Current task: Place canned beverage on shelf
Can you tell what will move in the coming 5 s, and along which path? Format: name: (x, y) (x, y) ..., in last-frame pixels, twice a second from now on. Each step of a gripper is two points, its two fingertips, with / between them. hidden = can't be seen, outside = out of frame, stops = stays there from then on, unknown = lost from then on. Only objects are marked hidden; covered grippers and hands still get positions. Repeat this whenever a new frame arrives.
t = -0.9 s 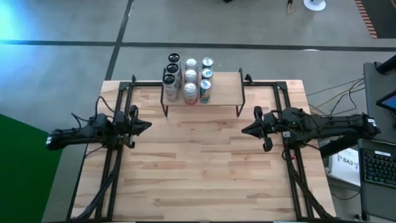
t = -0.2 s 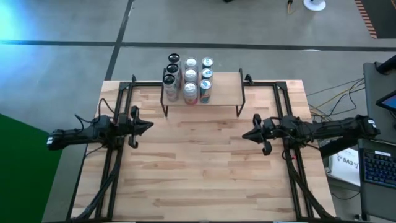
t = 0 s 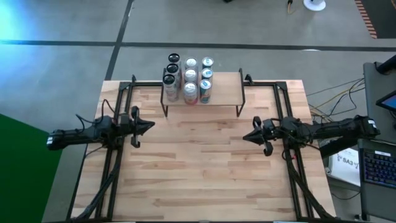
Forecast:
robot's right gripper: (243, 138)/(243, 138) (248, 138)/(248, 138) (253, 140)/(253, 140) (253, 138)/(253, 138) (251, 134)/(251, 134) stops

